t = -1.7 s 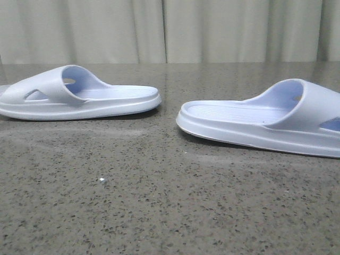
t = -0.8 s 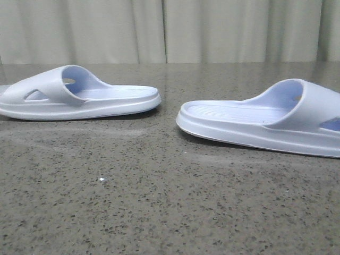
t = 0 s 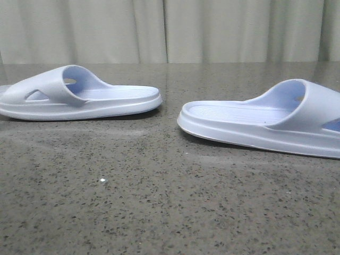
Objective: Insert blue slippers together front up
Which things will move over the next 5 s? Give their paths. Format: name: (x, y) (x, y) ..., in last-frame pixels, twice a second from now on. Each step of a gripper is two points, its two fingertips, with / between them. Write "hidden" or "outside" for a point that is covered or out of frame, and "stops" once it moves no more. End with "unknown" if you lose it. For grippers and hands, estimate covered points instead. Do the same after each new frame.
light blue slipper: (76, 97) (76, 97) (76, 97) (76, 97) (76, 97) (76, 97) (76, 97) (66, 92) (56, 60) (58, 40) (64, 39)
light blue slipper: (274, 121) (274, 121) (274, 121) (272, 121) (270, 120) (270, 120) (270, 120) (269, 120) (255, 74) (240, 37) (230, 27)

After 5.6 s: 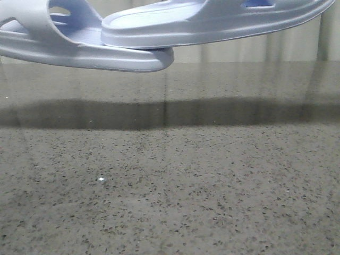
light blue slipper: (72, 38) (78, 54) (79, 69) (81, 71) (89, 81) (92, 90) (93, 98) stops
light blue slipper: (218, 15) (189, 32) (162, 57) (152, 64) (166, 83) (160, 78) (154, 74) stops
left gripper: outside (11, 5)/(0, 21) (16, 9)/(0, 25) (21, 19)/(1, 33) (27, 36)/(5, 47) (28, 59)/(5, 68) (38, 41)/(10, 59) outside outside outside outside
right gripper: outside (262, 18)/(276, 26) (219, 52)/(233, 60) (206, 64)/(219, 72) (260, 30)/(265, 45) (275, 17)/(281, 37) (280, 20)/(286, 38) outside outside outside outside

